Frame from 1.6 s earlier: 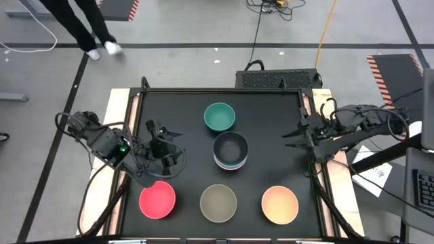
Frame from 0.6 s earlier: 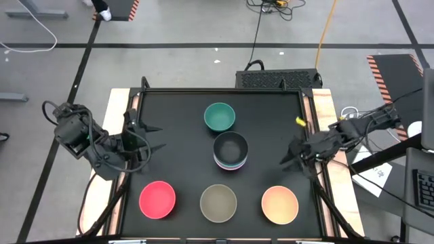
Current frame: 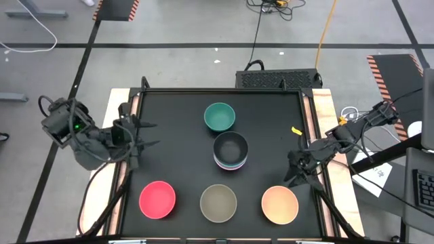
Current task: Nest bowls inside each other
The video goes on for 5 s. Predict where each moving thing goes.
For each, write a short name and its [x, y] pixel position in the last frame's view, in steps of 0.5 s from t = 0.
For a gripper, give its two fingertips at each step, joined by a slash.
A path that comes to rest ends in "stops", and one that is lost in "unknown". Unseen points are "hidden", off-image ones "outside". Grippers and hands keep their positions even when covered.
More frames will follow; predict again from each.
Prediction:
left gripper: [157, 125]/[160, 141] [157, 124]/[161, 140] [157, 124]/[161, 138] [158, 124]/[162, 138] [159, 124]/[163, 138] [159, 122]/[163, 136] [159, 123]/[163, 138] [159, 123]/[163, 138] [160, 125]/[164, 139] [163, 129]/[167, 143] [165, 132]/[169, 146]
right gripper: [284, 181]/[288, 187] [285, 183]/[288, 192] stops

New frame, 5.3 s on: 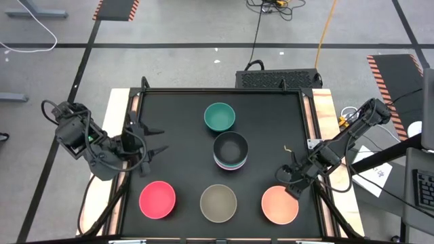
orange bowl: [280, 205] [281, 204] [281, 204] [281, 203] [281, 203] [282, 202] [283, 195] [279, 164] [259, 145] [243, 132] [240, 134]
left gripper: [164, 131]/[168, 146] [163, 129]/[166, 144] [163, 130]/[166, 145] [163, 130]/[165, 146] [163, 130]/[165, 146] [163, 130]/[165, 146] [162, 130]/[165, 145] [162, 129]/[164, 144] [161, 129]/[163, 144] [159, 127]/[161, 142] [158, 126]/[160, 142]
right gripper: [285, 183]/[289, 193] [287, 186]/[288, 192] [287, 186]/[288, 191] [288, 186]/[288, 190] [288, 187]/[289, 190] [289, 186]/[289, 189] [288, 179]/[289, 182] [286, 151]/[287, 154] [266, 131]/[267, 135] [250, 118]/[251, 122] [246, 120]/[246, 124]

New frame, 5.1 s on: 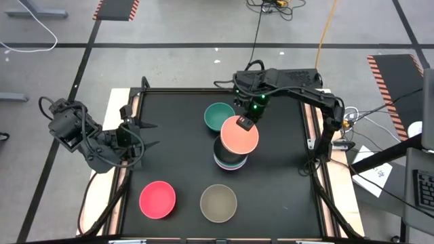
orange bowl: [239, 135] [235, 140] [233, 142] [232, 145] stops
right gripper: [245, 121]/[245, 124] [238, 125]/[239, 129] [237, 123]/[238, 128] [236, 120]/[237, 127] [236, 118]/[236, 126] [238, 117]/[239, 126] [242, 120]/[243, 129] [243, 122]/[244, 131] [244, 123]/[245, 133] [244, 126]/[245, 137] [244, 130]/[244, 142]

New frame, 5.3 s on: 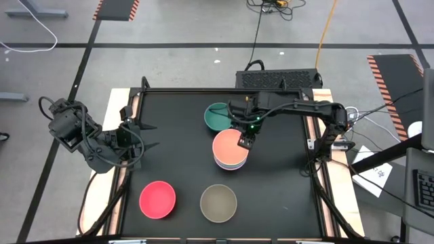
red bowl: [157, 200] [157, 200] [157, 200] [157, 200] [157, 200] [157, 200] [157, 200] [157, 200] [157, 200] [169, 195] [188, 179]
left gripper: [157, 127]/[159, 143] [159, 127]/[161, 142] [160, 132]/[163, 146] [159, 147]/[161, 159] [155, 165]/[155, 177] [154, 174]/[150, 187] [154, 178]/[150, 191] [155, 180]/[150, 191] [152, 184]/[151, 188] [163, 179]/[162, 182] [181, 164]/[180, 166]
right gripper: [243, 131]/[244, 144] [236, 126]/[238, 140] [250, 126]/[250, 139] [261, 143]/[260, 154] [263, 162]/[263, 172] [263, 168]/[265, 179] [264, 169]/[266, 180] [264, 169]/[266, 180] [264, 169]/[266, 180] [264, 171]/[266, 181] [266, 173]/[269, 183]

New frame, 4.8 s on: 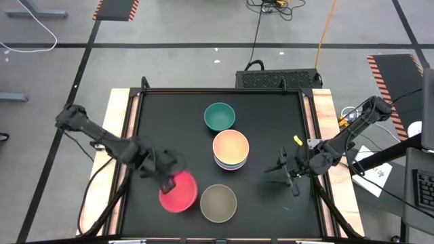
red bowl: [178, 192] [203, 159] [214, 148] [223, 138] [223, 138] [222, 137] [226, 141] [230, 143] [231, 147] stops
left gripper: [172, 176]/[171, 178] [195, 146]/[194, 148] [206, 135]/[206, 138] [216, 126]/[215, 129] [216, 126]/[215, 129] [216, 124]/[216, 127] [221, 128]/[221, 130] [224, 130]/[224, 133] [225, 134]/[225, 137] [226, 131]/[225, 139] [226, 127]/[225, 139]
right gripper: [264, 172]/[267, 182] [269, 174]/[273, 184] [275, 173]/[280, 184] [279, 172]/[285, 183] [279, 171]/[285, 182] stops

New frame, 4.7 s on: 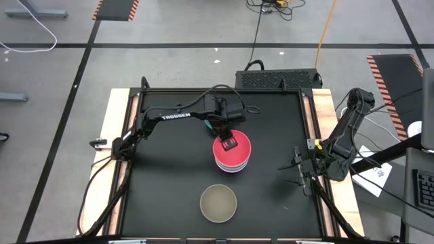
left gripper: [226, 129]/[225, 140] [226, 125]/[225, 139] [217, 124]/[216, 139] [195, 124]/[195, 138] [180, 119]/[185, 131] [180, 118]/[184, 130] [179, 114]/[184, 125] [182, 111]/[187, 123] [182, 104]/[187, 118] [181, 99]/[184, 113] [185, 103]/[187, 117]
right gripper: [277, 169]/[282, 180] [278, 169]/[282, 180] [280, 168]/[283, 179] [284, 164]/[286, 175] [285, 160]/[287, 170] [285, 158]/[286, 168] [285, 152]/[285, 162] [288, 142]/[286, 151] [292, 132]/[288, 140] [297, 121]/[293, 129] [307, 102]/[304, 111]

